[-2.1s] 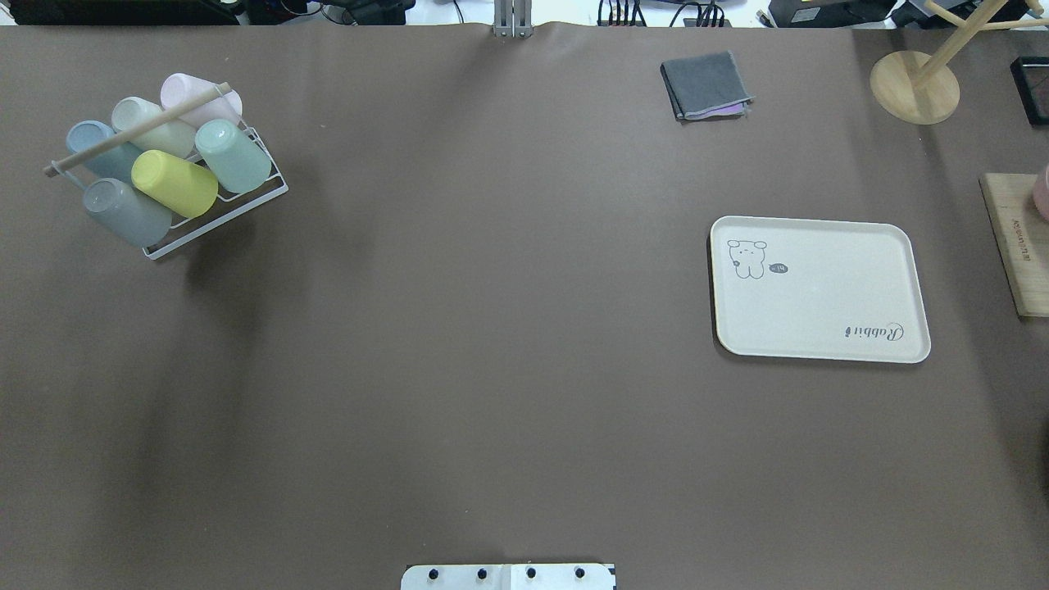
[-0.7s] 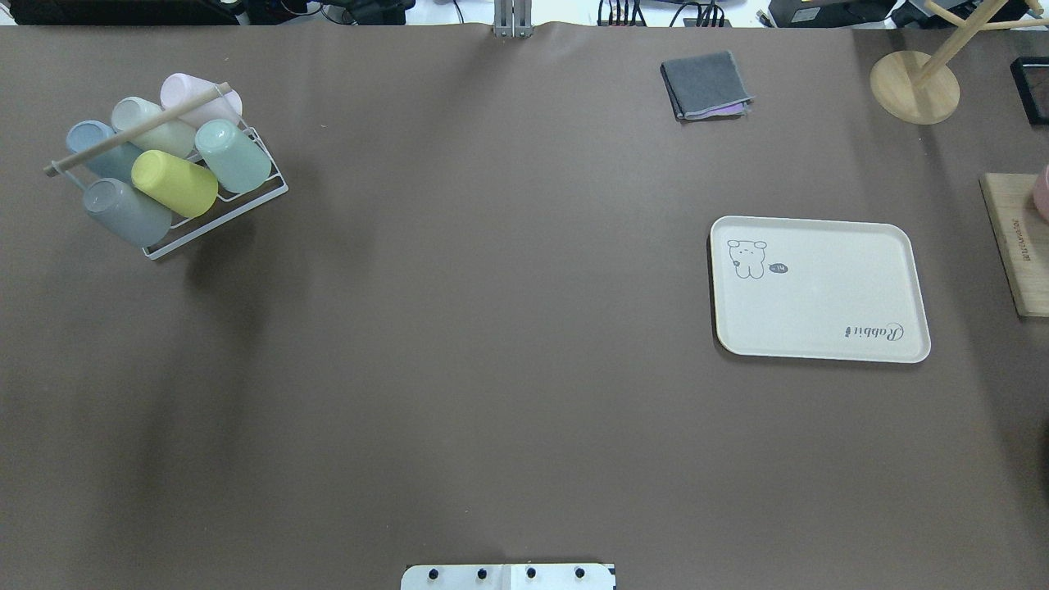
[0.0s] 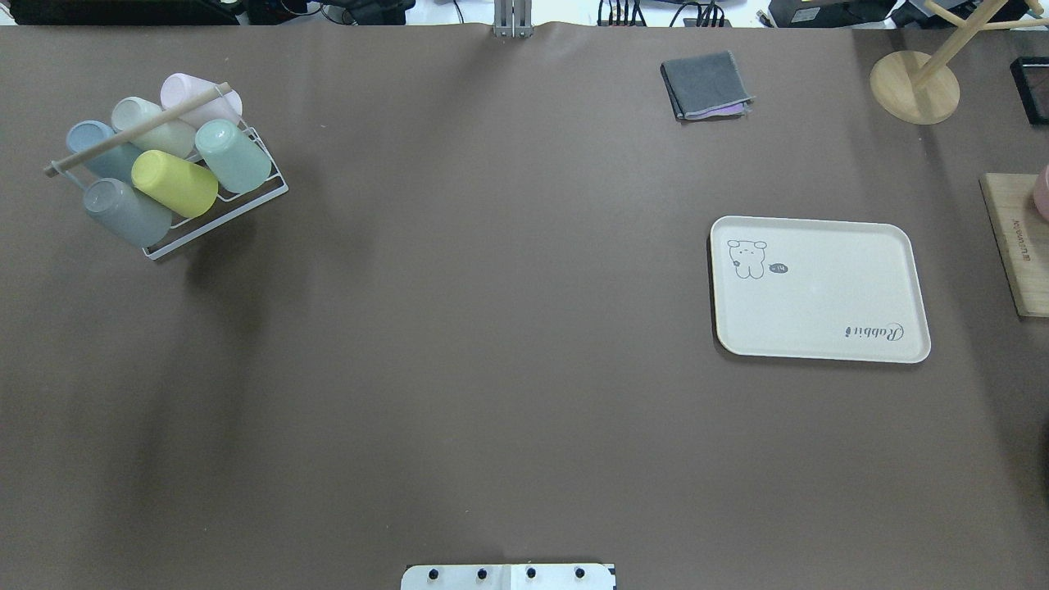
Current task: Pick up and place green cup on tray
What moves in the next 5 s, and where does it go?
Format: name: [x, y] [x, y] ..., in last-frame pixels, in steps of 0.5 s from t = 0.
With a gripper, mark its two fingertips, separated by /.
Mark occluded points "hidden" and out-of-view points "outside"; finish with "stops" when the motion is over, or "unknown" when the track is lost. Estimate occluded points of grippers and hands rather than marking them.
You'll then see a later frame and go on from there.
white rabbit-print tray: [818, 288] [818, 288] [818, 288] [818, 288] [818, 288] [818, 288] [820, 287] [832, 277] [838, 273] [827, 282] [826, 284]
robot's left gripper: outside outside outside [42, 130]/[118, 131] [186, 130]/[257, 165] [231, 126]/[259, 199] [266, 91]/[236, 157] [285, 99]/[233, 145] [285, 114]/[234, 154] [285, 154]/[233, 189] [277, 158]/[222, 191]
robot's right gripper: outside outside outside outside [1003, 241]/outside [906, 251]/[954, 258] [884, 265]/[927, 269] [888, 275]/[914, 280] [897, 284]/[924, 290] [903, 279]/[930, 285] [912, 279]/[939, 286]

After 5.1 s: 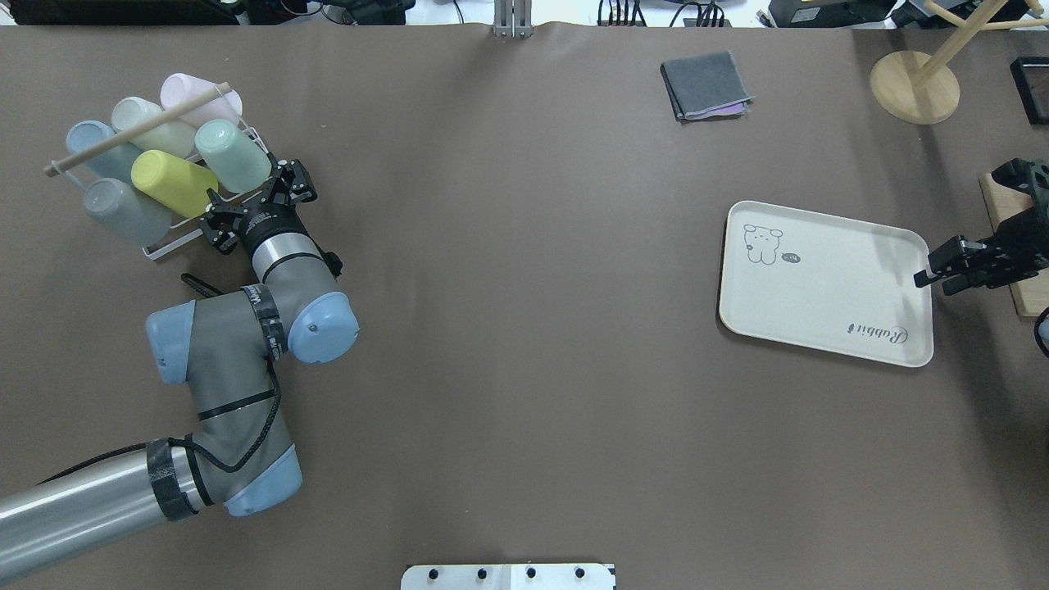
mint green cup: [233, 156] [233, 156] [233, 156] [233, 155] [234, 153] [232, 145] [216, 122] [203, 105] [190, 80] [221, 70] [337, 111]
white rabbit-print tray: [826, 284] [826, 284] [824, 288] [810, 287] [776, 277] [681, 258] [585, 274] [534, 281] [519, 287] stops
robot's left gripper: [274, 156]/[220, 188] [273, 151]/[217, 181] [272, 148]/[215, 176] [271, 137]/[213, 164] [272, 136]/[215, 162] [263, 131]/[219, 150] [242, 105]/[200, 125] [239, 94]/[194, 114] [226, 74]/[176, 94] [244, 40]/[207, 72] [346, 87]/[346, 134]
robot's right gripper: [914, 282]/[941, 289] [913, 295]/[938, 300] [911, 297]/[921, 299] [913, 293]/[916, 294] [876, 274]/[878, 274] [781, 252]/[784, 252] [668, 256]/[671, 257] [633, 269]/[636, 269] [616, 262]/[621, 263] [618, 238]/[665, 244] [765, 189]/[817, 192]

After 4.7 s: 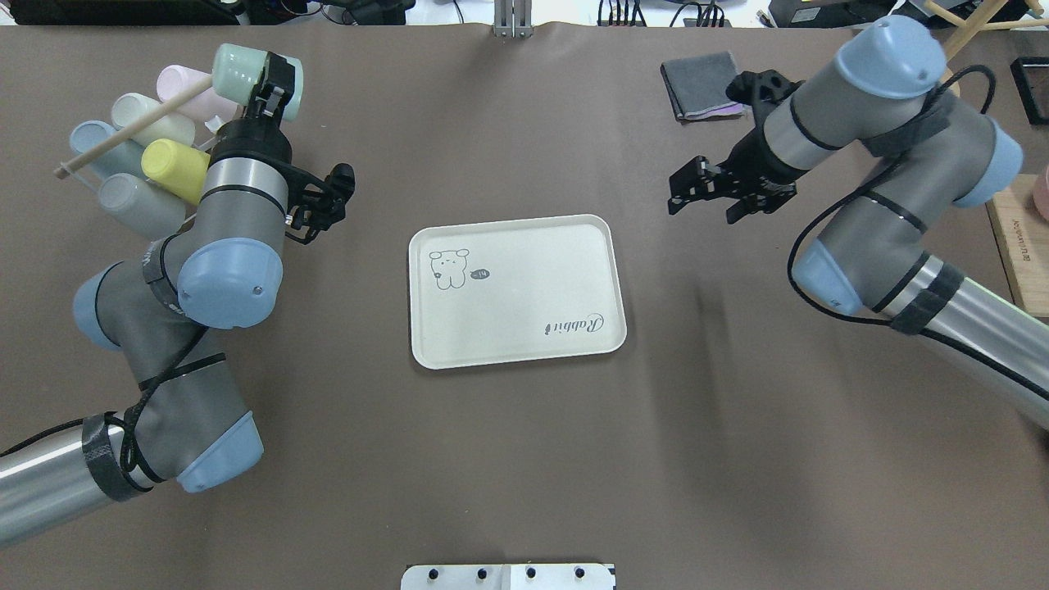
mint green cup: [257, 80] [388, 131] [461, 169] [494, 213] [513, 230] [537, 236] [551, 243] [543, 244] [526, 246] stops
robot's left gripper: [280, 55]/[259, 94] [391, 108]/[401, 157] [457, 157]/[482, 199] [496, 199]/[522, 235] [503, 222]/[527, 256] [535, 220]/[560, 255] [546, 234]/[570, 269] [537, 232]/[561, 267] [522, 234]/[545, 269] stops
robot's right gripper: [669, 212]/[721, 220] [828, 180]/[880, 180] [967, 176]/[1025, 166] outside outside stops

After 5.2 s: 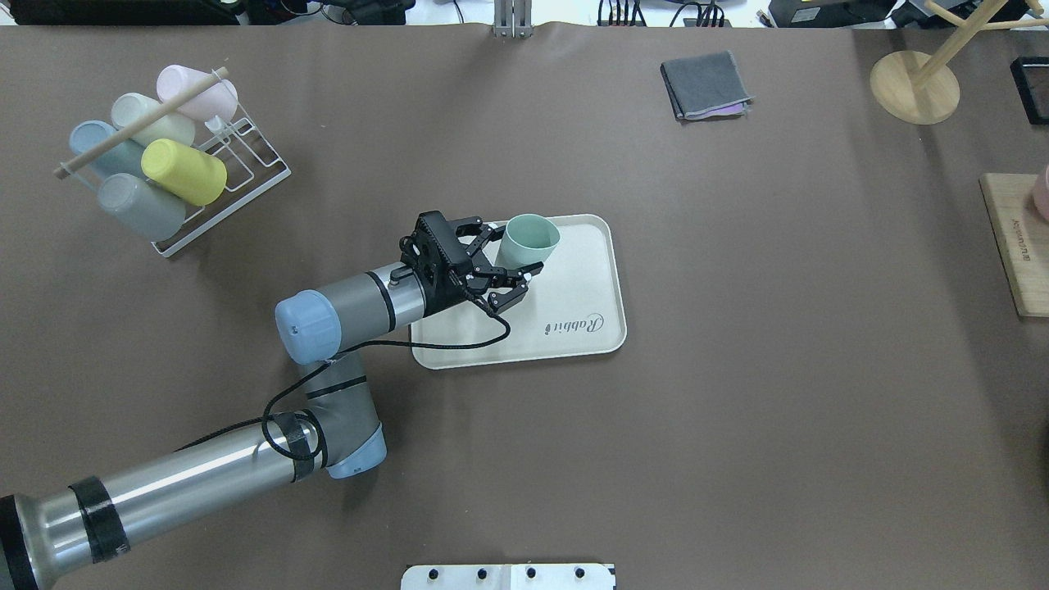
mint green cup: [526, 244] [526, 241] [512, 258] stops
robot's left gripper: [521, 231]/[545, 266] [520, 229]/[544, 266] [512, 224]/[544, 273] [519, 215]/[552, 265] [551, 153]/[593, 203] [524, 9]/[579, 54] outside outside [0, 6]/[72, 18] outside outside

